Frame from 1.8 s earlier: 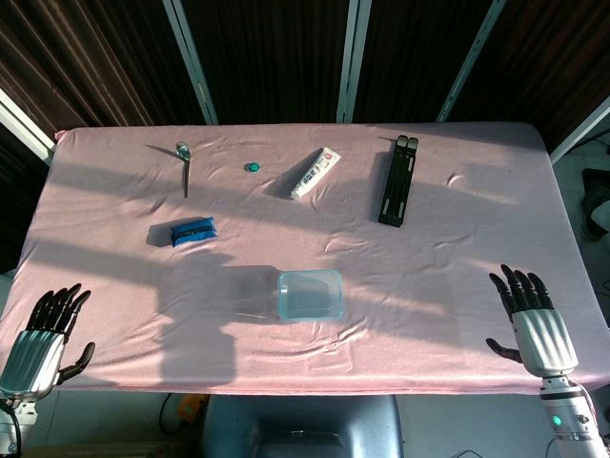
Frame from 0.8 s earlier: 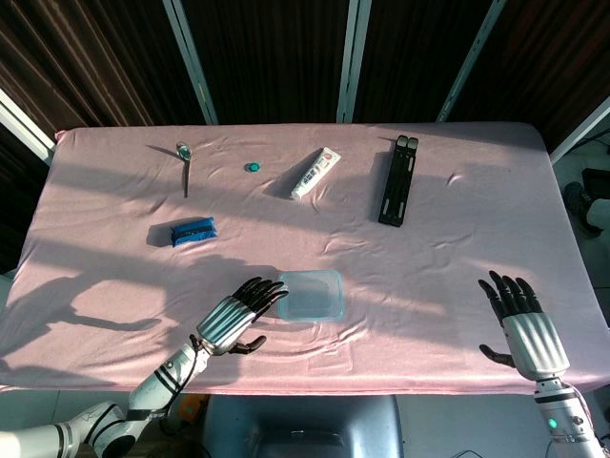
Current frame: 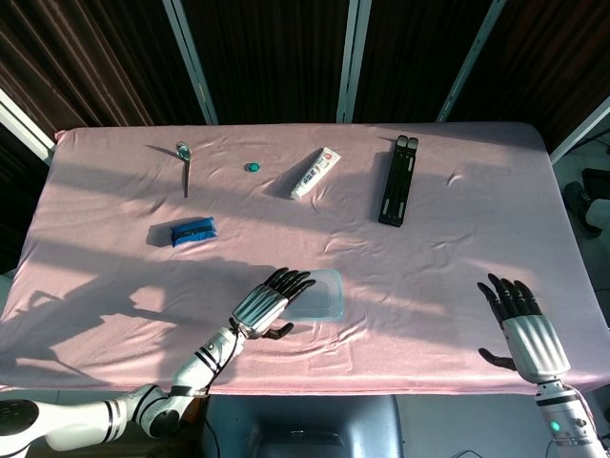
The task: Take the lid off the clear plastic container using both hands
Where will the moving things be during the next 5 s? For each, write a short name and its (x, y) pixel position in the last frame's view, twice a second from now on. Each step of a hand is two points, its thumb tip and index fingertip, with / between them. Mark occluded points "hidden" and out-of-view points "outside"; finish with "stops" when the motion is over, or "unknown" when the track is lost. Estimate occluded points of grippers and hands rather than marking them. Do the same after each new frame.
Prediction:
translucent blue lid: (310, 295) (310, 293) (311, 290) (314, 288) (321, 301) (329, 310) (333, 316) stops
clear plastic container: (311, 297) (311, 296) (312, 293) (314, 292) (321, 303) (328, 313) (332, 319) stops
left robot hand: (293, 324)/(315, 281) (294, 320)/(316, 277) (296, 316)/(316, 272) (298, 314)/(317, 270) (303, 328)/(326, 284) (310, 338)/(334, 294) (313, 343)/(338, 302) (312, 347)/(337, 308) stops
right robot hand: (479, 349)/(478, 282) (480, 352)/(478, 284) (480, 353)/(477, 285) (479, 354)/(475, 286) (452, 346)/(437, 285) (405, 339)/(385, 298) (367, 344)/(349, 317) (351, 352)/(334, 329) (353, 352)/(335, 332) (355, 351)/(335, 331) (356, 348)/(336, 330)

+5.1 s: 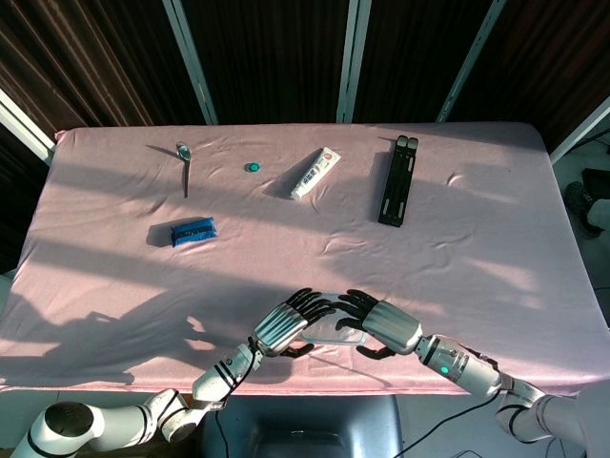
translucent blue lid: (333, 319) (333, 319) (333, 319) (333, 318) (333, 319) (333, 318) (333, 313) (354, 298) (375, 294) (398, 300) (408, 305)
left robot hand: (314, 345)/(335, 310) (313, 345)/(336, 310) (314, 345)/(336, 309) (313, 345)/(337, 306) (313, 347)/(339, 307) (314, 348)/(339, 308) (311, 343)/(336, 304) (299, 340)/(325, 302) (275, 326)/(297, 286) (263, 323)/(282, 282) (234, 326)/(252, 283)
right robot hand: (357, 347)/(336, 329) (361, 348)/(339, 331) (359, 347)/(339, 332) (357, 345)/(339, 329) (352, 341)/(341, 331) (346, 337)/(343, 331) (345, 331)/(342, 325) (371, 304)/(368, 299) (388, 299)/(386, 293) (412, 309)/(393, 282) (439, 328)/(413, 278)

